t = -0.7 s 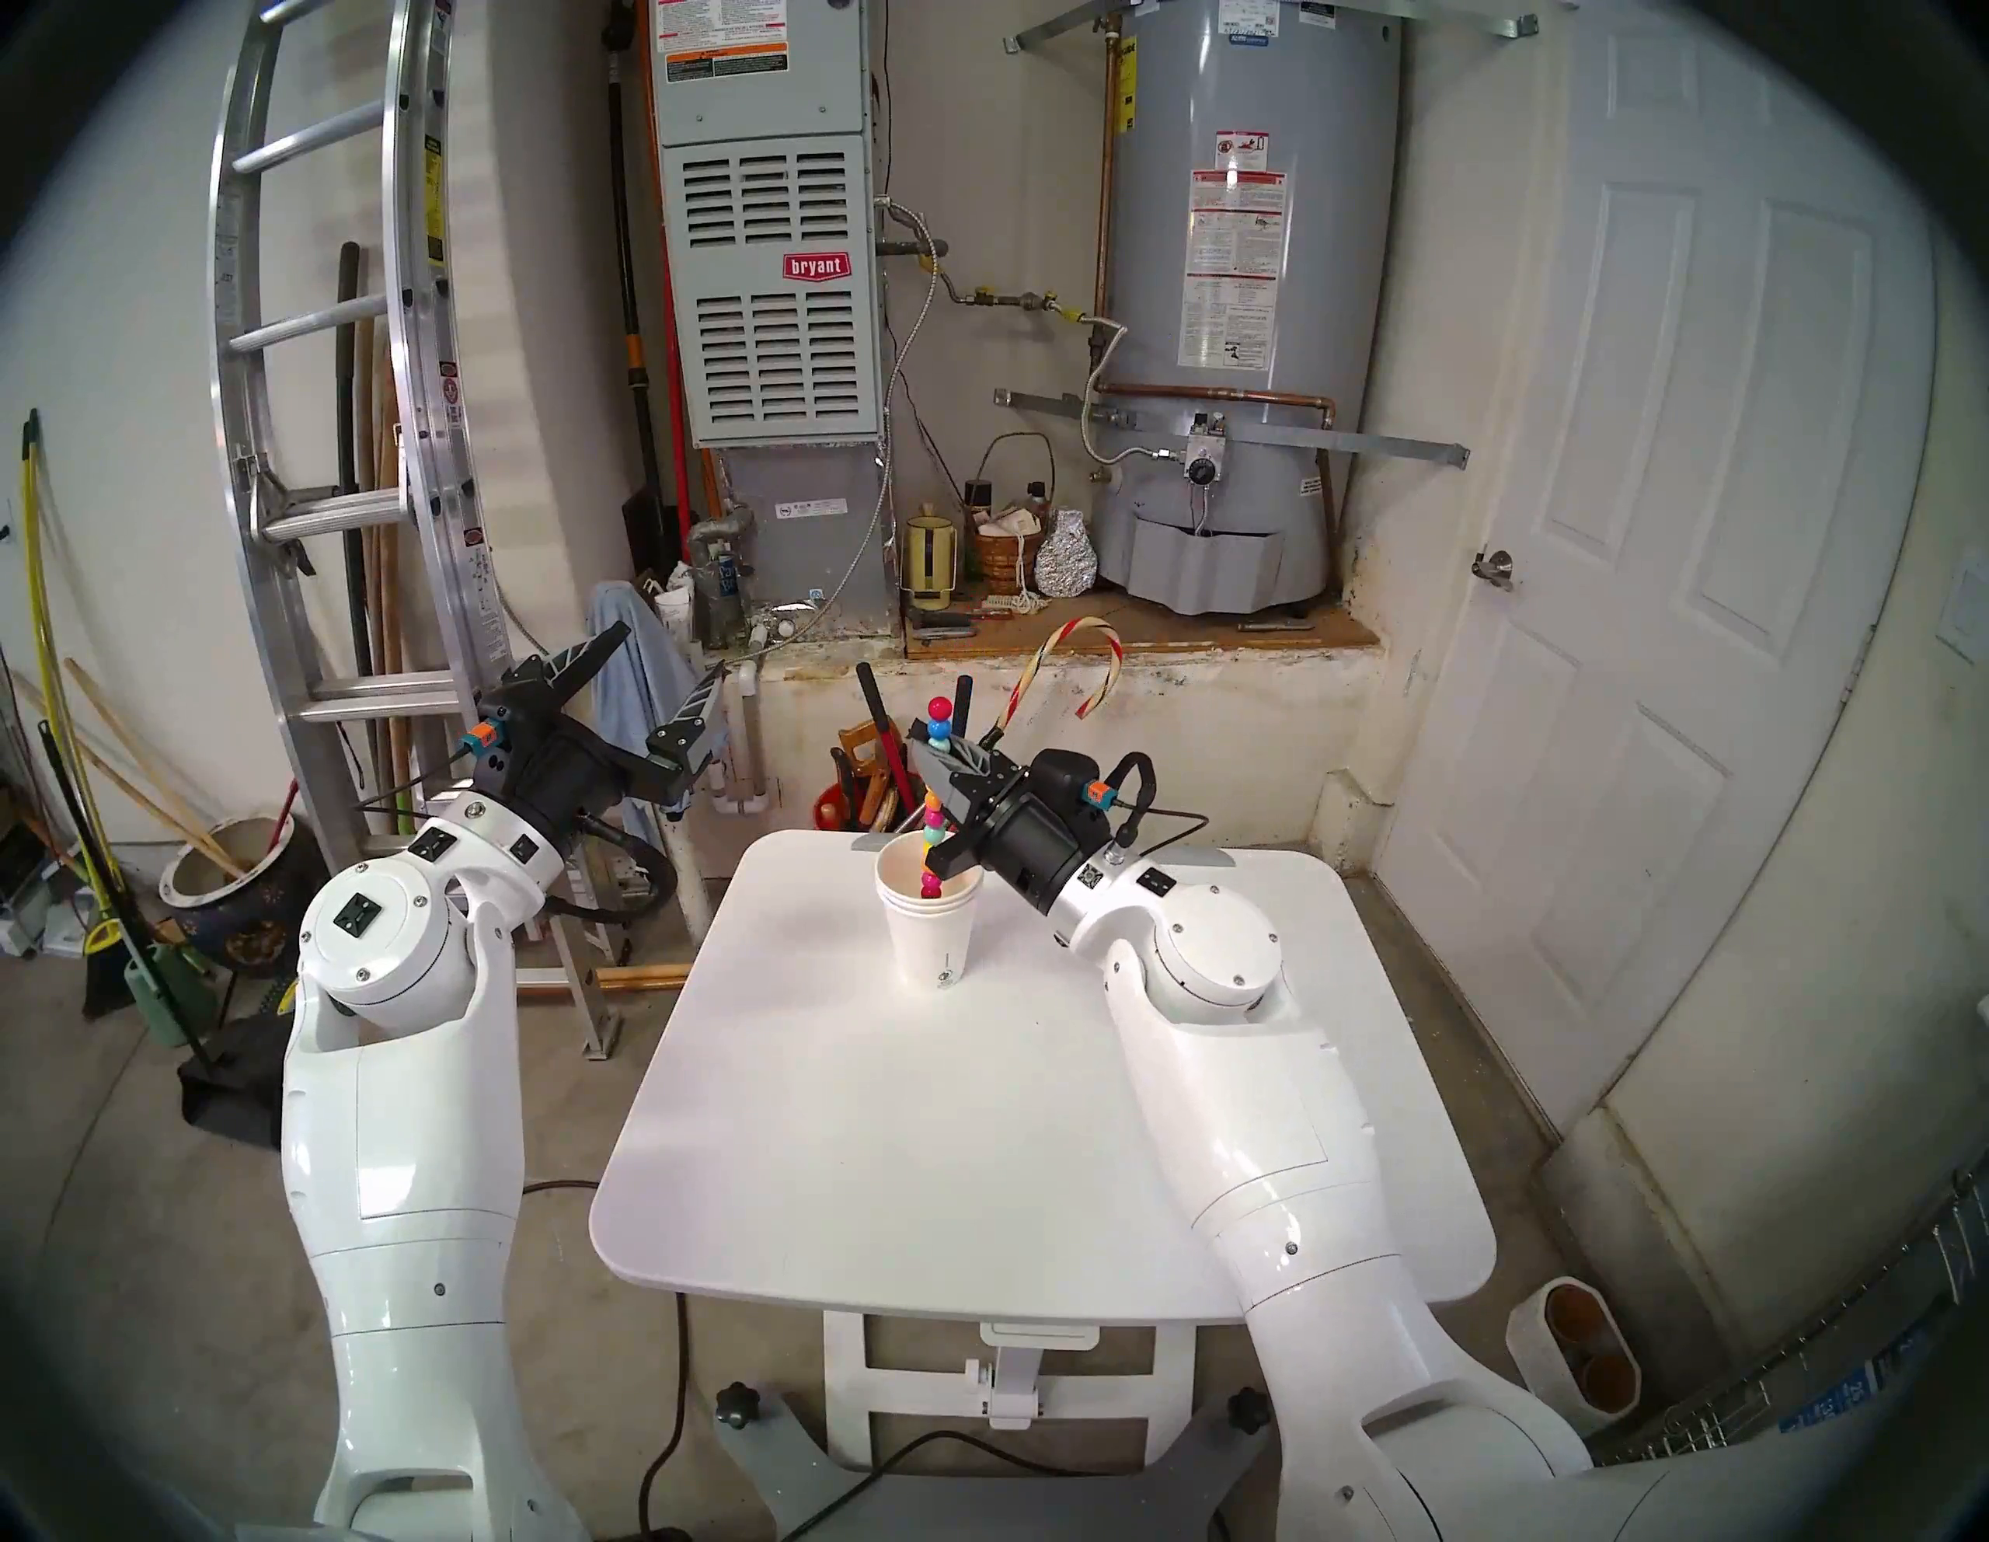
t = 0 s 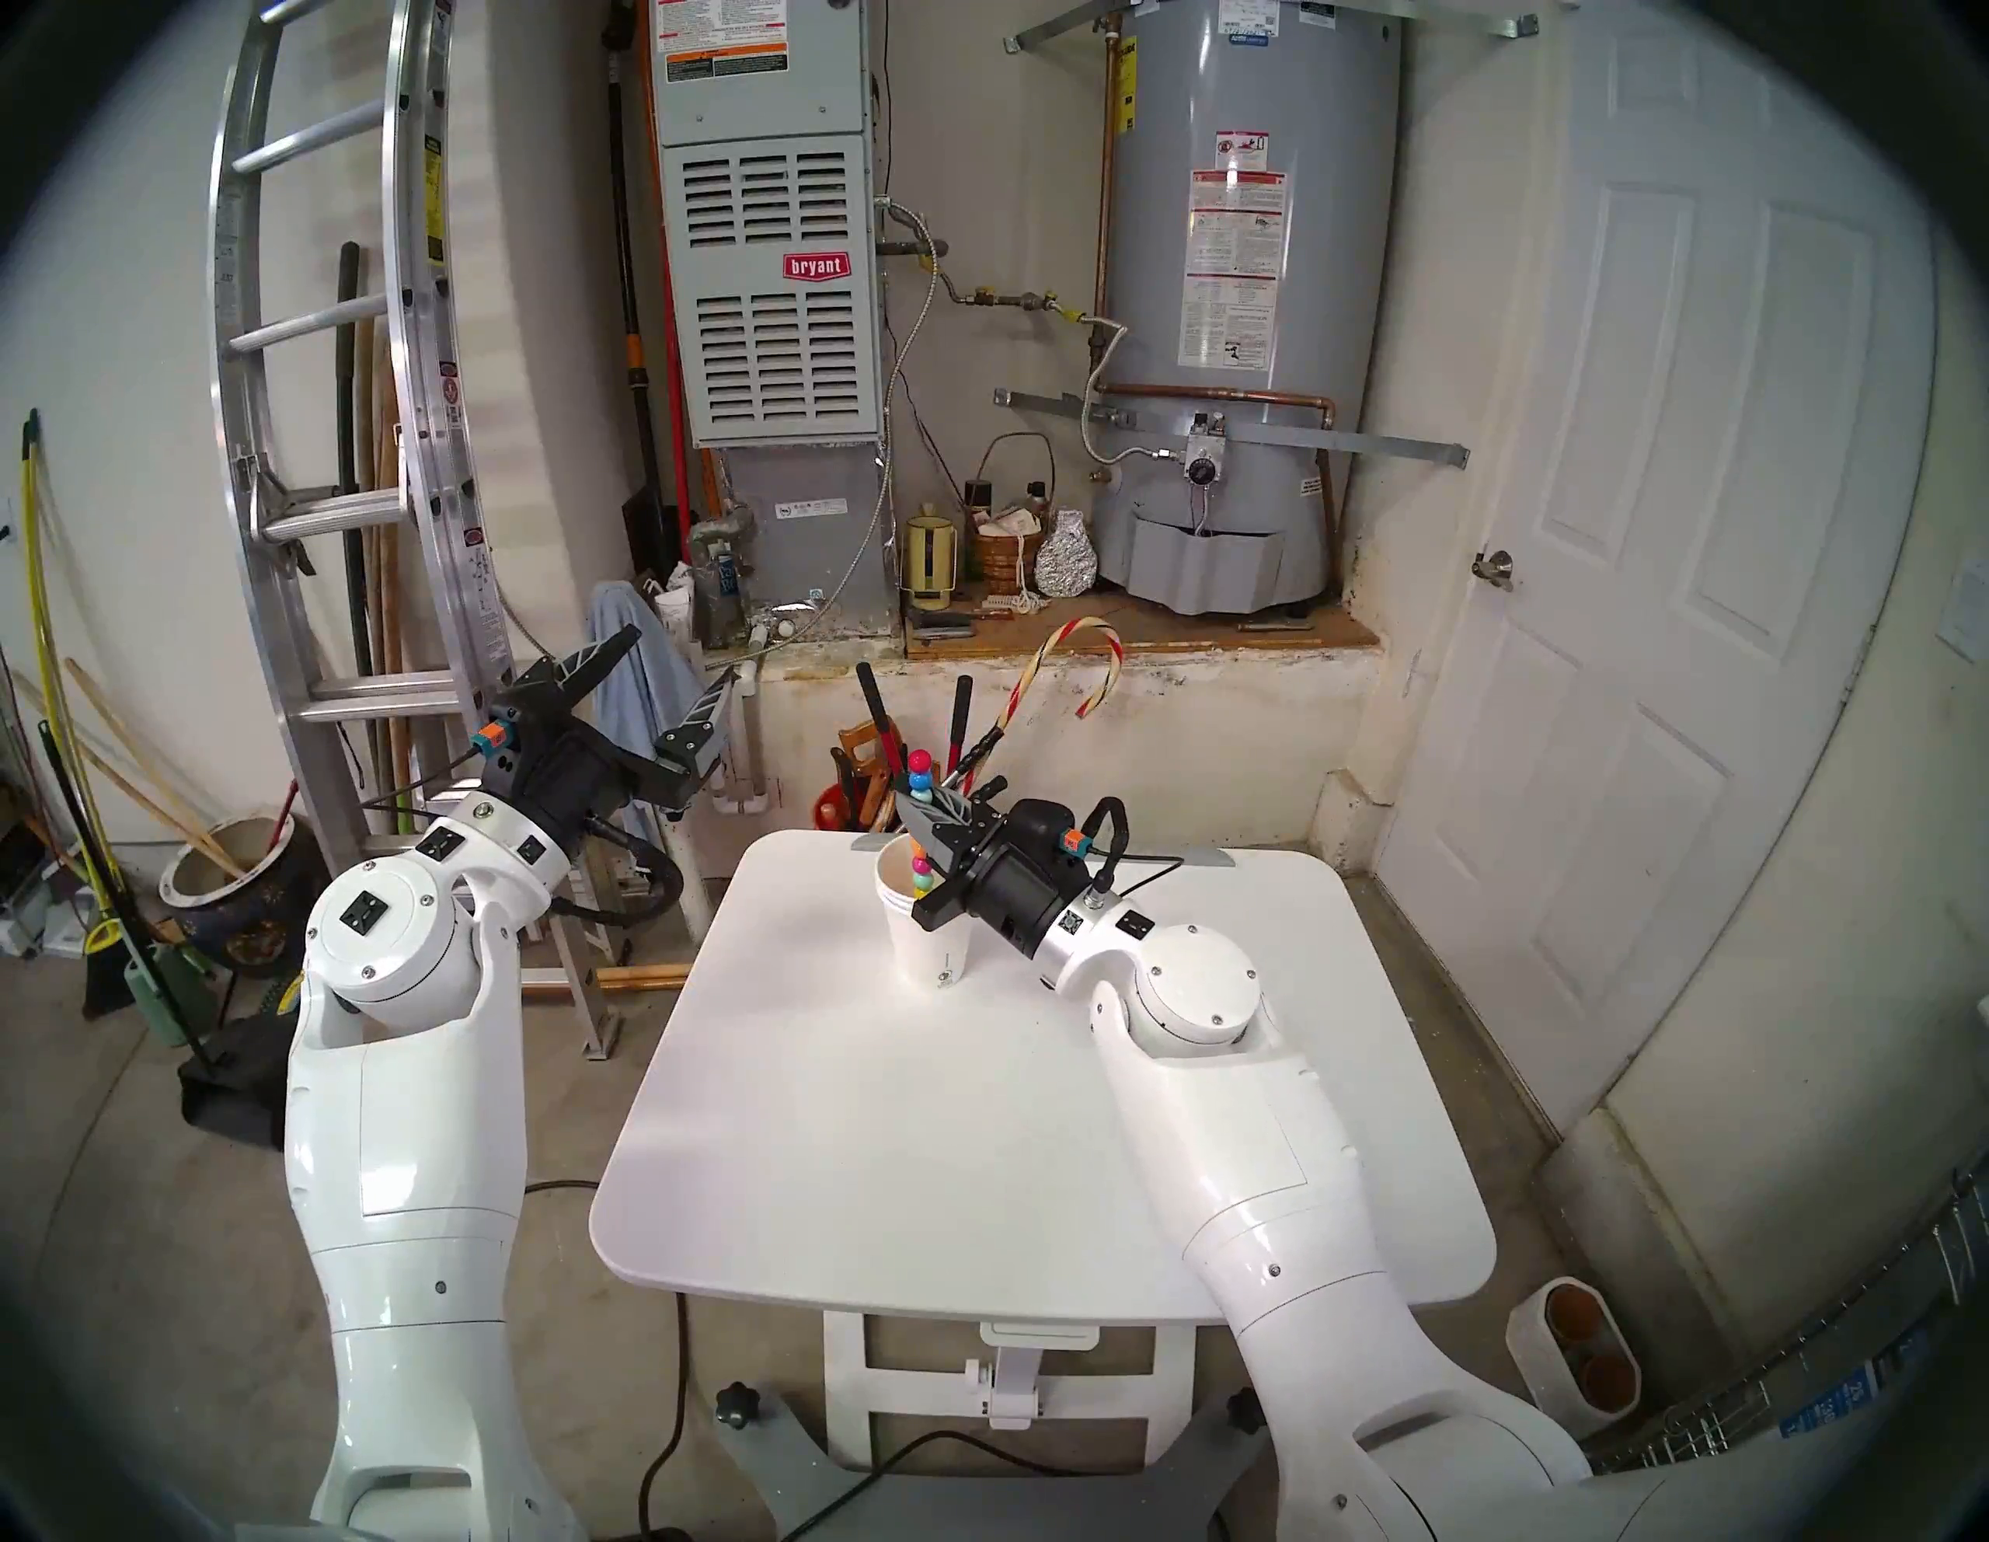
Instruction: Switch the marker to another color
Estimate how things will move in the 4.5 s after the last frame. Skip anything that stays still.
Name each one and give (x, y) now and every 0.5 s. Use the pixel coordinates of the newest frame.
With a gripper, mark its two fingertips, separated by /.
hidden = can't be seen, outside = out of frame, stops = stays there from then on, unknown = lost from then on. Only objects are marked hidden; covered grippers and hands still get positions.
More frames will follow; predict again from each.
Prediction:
multicolored beaded marker: (923, 855) (923, 858) (939, 859) (963, 877) stops
robot's left gripper: (634, 632)/(725, 667) (636, 634)/(726, 668) (634, 633)/(725, 667) (637, 631)/(727, 667) (636, 630)/(727, 665) (619, 634)/(715, 658) (671, 654)/(769, 669) (656, 656)/(754, 667) stops
robot's right gripper: (898, 784)/(893, 786) (895, 790)/(891, 792) (916, 785)/(876, 810) (915, 788)/(885, 807) (961, 756)/(888, 798) (1083, 683)/(1002, 709) (1228, 668)/(1145, 665) (1294, 690)/(1209, 671) (1316, 712)/(1230, 683) (1322, 713)/(1236, 683)

